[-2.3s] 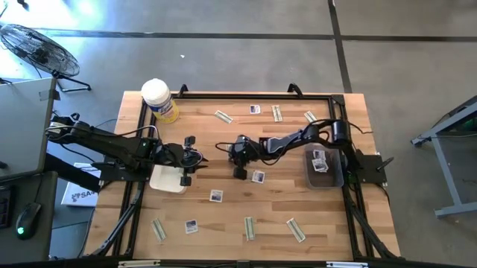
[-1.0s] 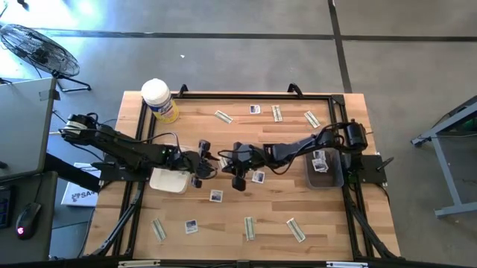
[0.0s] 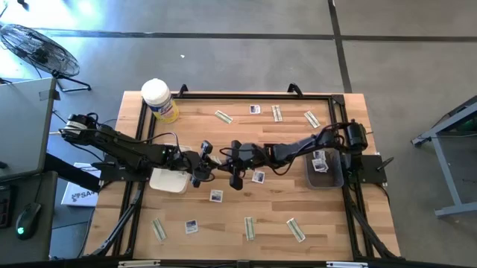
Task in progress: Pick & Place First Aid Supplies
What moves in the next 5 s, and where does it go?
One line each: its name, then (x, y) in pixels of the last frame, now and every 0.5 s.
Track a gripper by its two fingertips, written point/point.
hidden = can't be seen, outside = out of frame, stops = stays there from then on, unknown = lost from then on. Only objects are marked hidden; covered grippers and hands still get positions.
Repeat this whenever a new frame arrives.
wrapped adhesive bandage: (217, 162) (213, 161) (200, 163) (184, 165) hidden hidden hidden hidden hidden hidden hidden
robot's left gripper: (220, 165)/(219, 165) (218, 162)/(218, 162) (200, 161)/(200, 161) (182, 164)/(182, 164) (183, 171)/(183, 171) (188, 171)/(188, 171) (191, 169)/(191, 169) (192, 166)/(189, 167) (188, 160)/(183, 163) (208, 167)/(205, 172) (204, 159)/(201, 164)
robot's right gripper: (218, 169)/(218, 168) (218, 174)/(218, 167) (224, 168)/(226, 157) stops

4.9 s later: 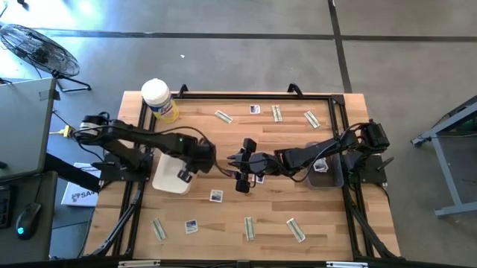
square alcohol wipe packet: (258, 177) (258, 177) (258, 177) hidden hidden hidden hidden hidden hidden hidden (323, 179)
robot's left gripper: (204, 162)/(201, 166) (201, 151)/(199, 156) (199, 150)/(197, 155) (215, 142)/(215, 148) (218, 133)/(219, 138) (216, 135)/(218, 140) (214, 123)/(216, 128) (214, 126)/(215, 131) stops
robot's right gripper: (225, 170)/(228, 159) (226, 171)/(227, 161) (228, 172)/(230, 162) (241, 182)/(243, 172) (251, 185)/(253, 179) (253, 182)/(254, 177) (253, 180)/(254, 178) (252, 176)/(252, 176) (281, 159)/(281, 159) (317, 163)/(317, 163) (320, 172)/(320, 172)

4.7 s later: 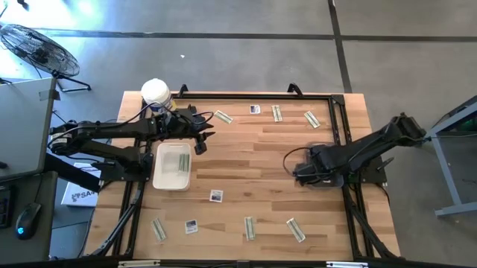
robot's left gripper: (213, 126)/(215, 132) (213, 126)/(215, 131) (213, 126)/(215, 131) (213, 126)/(215, 131) (214, 129)/(215, 134) (206, 131)/(206, 136) (204, 132)/(205, 137) stops
robot's right gripper: (321, 170)/(321, 170) (320, 173)/(320, 173) (320, 173)/(320, 173) (320, 173)/(325, 173) (286, 162)/(289, 161) (233, 185)/(234, 181) (212, 206)/(212, 201) (212, 205)/(211, 200) (213, 199)/(213, 194) (217, 198)/(217, 194) (222, 193)/(222, 193)

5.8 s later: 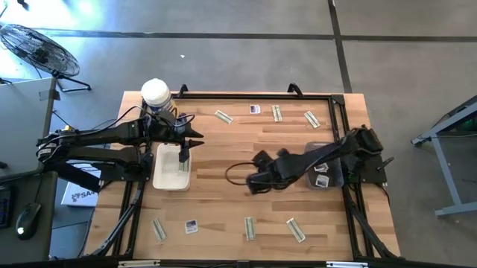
robot's left gripper: (203, 136)/(204, 142) (203, 136)/(204, 142) (203, 136)/(204, 142) (203, 136)/(204, 142) (203, 136)/(204, 142) (203, 136)/(204, 142) (203, 136)/(204, 142) (203, 136)/(204, 142) (203, 134)/(204, 140) (202, 130)/(203, 135) (201, 126)/(203, 131)
robot's right gripper: (263, 166)/(263, 166) (294, 163)/(294, 163) (316, 166)/(316, 166) (323, 173)/(323, 173) (322, 175)/(322, 175) (320, 176)/(323, 176) (316, 156)/(320, 155) (276, 121)/(279, 120) (256, 113)/(259, 111) (251, 110)/(253, 109) (259, 118)/(261, 116)

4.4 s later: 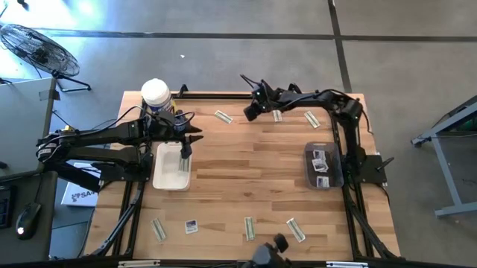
square alcohol wipe packet: hidden (256, 108) (261, 120) (266, 133) (269, 140) (269, 140) hidden hidden hidden hidden hidden
robot's right gripper: (252, 109)/(254, 108) (258, 116)/(261, 114) (266, 136)/(267, 133) (266, 146)/(268, 144) (262, 141)/(264, 139) (262, 142)/(264, 140) (264, 144)/(267, 143) (266, 143)/(266, 143) (269, 139)/(269, 139) (284, 149)/(284, 149) (309, 170)/(309, 170)

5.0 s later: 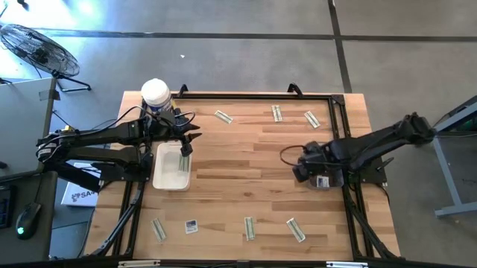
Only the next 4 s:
robot's right gripper: (309, 170)/(309, 170) (319, 179)/(319, 179) (318, 178)/(318, 178) (318, 179)/(318, 179) (318, 180)/(319, 179) (315, 170)/(319, 169) (282, 148)/(285, 146) (271, 121)/(273, 120) (275, 118)/(278, 117)

